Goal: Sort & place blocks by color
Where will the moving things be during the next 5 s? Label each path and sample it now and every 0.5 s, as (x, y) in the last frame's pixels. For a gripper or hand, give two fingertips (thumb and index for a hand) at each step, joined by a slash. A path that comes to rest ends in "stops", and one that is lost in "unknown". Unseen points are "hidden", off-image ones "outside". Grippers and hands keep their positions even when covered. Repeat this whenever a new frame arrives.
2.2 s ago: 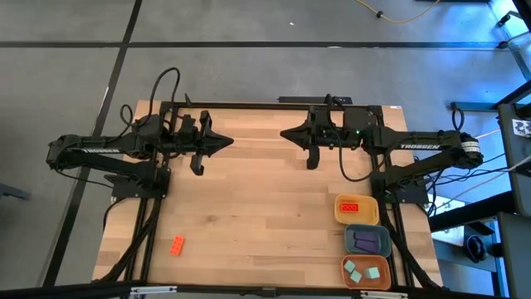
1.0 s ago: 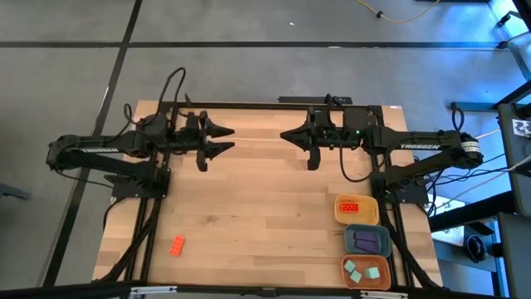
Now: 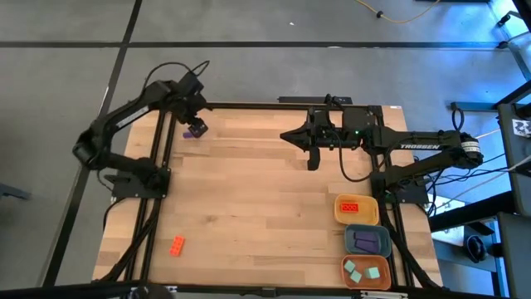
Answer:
purple block: (191, 135) (191, 135) (191, 135) (191, 135) (191, 135) hidden (222, 91) (232, 107) (243, 125) (245, 132) (244, 133)
robot's left gripper: (194, 121)/(200, 128) (189, 127)/(192, 135) (191, 130)/(194, 138) (193, 131)/(196, 138) (194, 134)/(194, 136) (197, 129)/(198, 130) (218, 90)/(220, 92) (237, 99)/(238, 101) (247, 126)/(246, 129) stops

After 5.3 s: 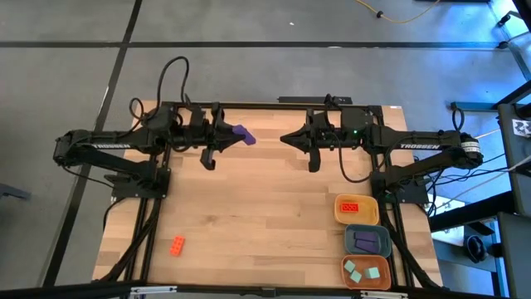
purple block: (244, 135) (245, 137) (247, 139) (255, 140) (262, 142) (265, 142) (268, 141) (284, 135) (301, 129) (315, 126) (325, 159)
robot's left gripper: (246, 132)/(246, 135) (248, 134)/(247, 137) (248, 138)/(248, 141) (253, 140)/(252, 143) (269, 140)/(269, 142) (269, 140)/(269, 142) (269, 138)/(269, 143) (267, 137)/(266, 149) (241, 133)/(240, 145) (228, 132)/(227, 143) (228, 128)/(228, 140)
robot's right gripper: (281, 139)/(281, 139) (281, 142)/(281, 142) (281, 143)/(281, 141) (280, 147)/(279, 138) (267, 155)/(268, 136) (267, 151)/(267, 143) (265, 150)/(265, 146) (265, 150)/(265, 146) (291, 142)/(291, 138) (314, 131)/(314, 127) (316, 148)/(315, 144)

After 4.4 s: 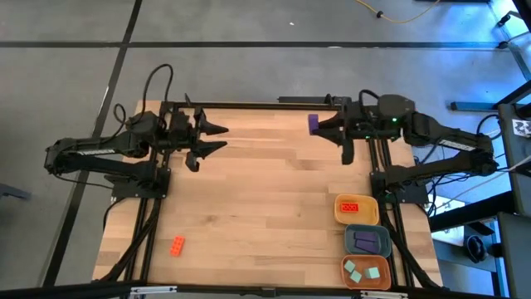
purple block: (314, 125) (322, 146) (340, 208) (361, 232) (363, 242) (363, 241) (363, 240) stops
robot's right gripper: (312, 131)/(312, 128) (316, 140)/(316, 136) (345, 212)/(343, 209) (373, 239)/(373, 236) (377, 249)/(378, 245) (369, 243)/(370, 240) (367, 242)/(368, 238) (369, 244)/(369, 235) (378, 245)/(377, 228) (347, 231)/(348, 216) (305, 179)/(306, 161)

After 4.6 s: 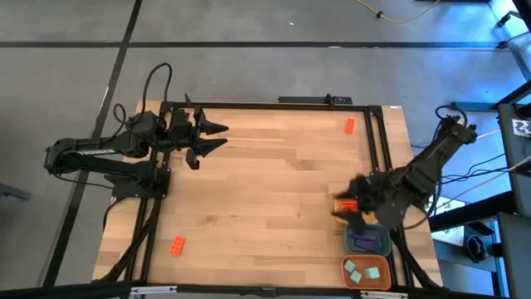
robot's right gripper: (332, 215)/(335, 200) (301, 171)/(302, 154) (298, 146)/(299, 132) (298, 148)/(298, 134) (298, 148)/(298, 134) (315, 103)/(326, 99) (342, 121)/(355, 123) (347, 125)/(360, 129) (343, 130)/(356, 133) stops

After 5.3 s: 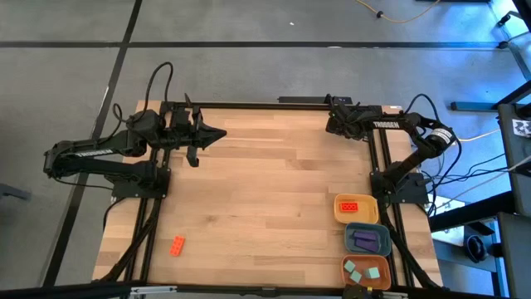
orange studded brick: hidden hidden hidden (321, 132) (321, 132) (321, 132) (321, 132) (321, 132) (321, 133) (312, 135) (295, 152)
operator's hand: outside outside outside outside (348, 295)/(359, 281) (344, 290)/(354, 275) (341, 286)/(347, 273) (337, 292)/(343, 279) (338, 297)/(344, 287) outside outside
robot's right gripper: (343, 132)/(351, 134) (347, 134)/(348, 135) (339, 138)/(343, 139) (318, 134)/(329, 129) (319, 137)/(324, 127) (323, 137)/(324, 125) (320, 136)/(319, 124) (319, 142)/(317, 130) (318, 141)/(318, 135) (306, 136)/(307, 130) (292, 154)/(292, 147)

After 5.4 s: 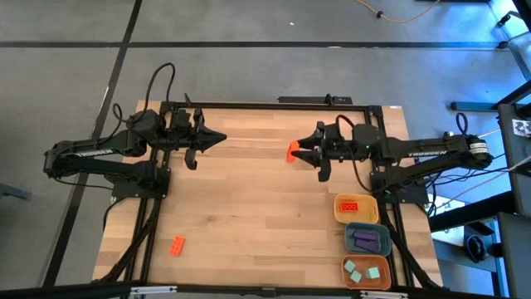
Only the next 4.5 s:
orange studded brick: (292, 152) (292, 152) (292, 154) (307, 180) hidden hidden hidden hidden hidden hidden
robot's right gripper: (291, 152)/(291, 145) (291, 152)/(291, 145) (291, 153)/(291, 146) (298, 180)/(297, 172) (342, 216)/(342, 208) (353, 215)/(354, 208) stops

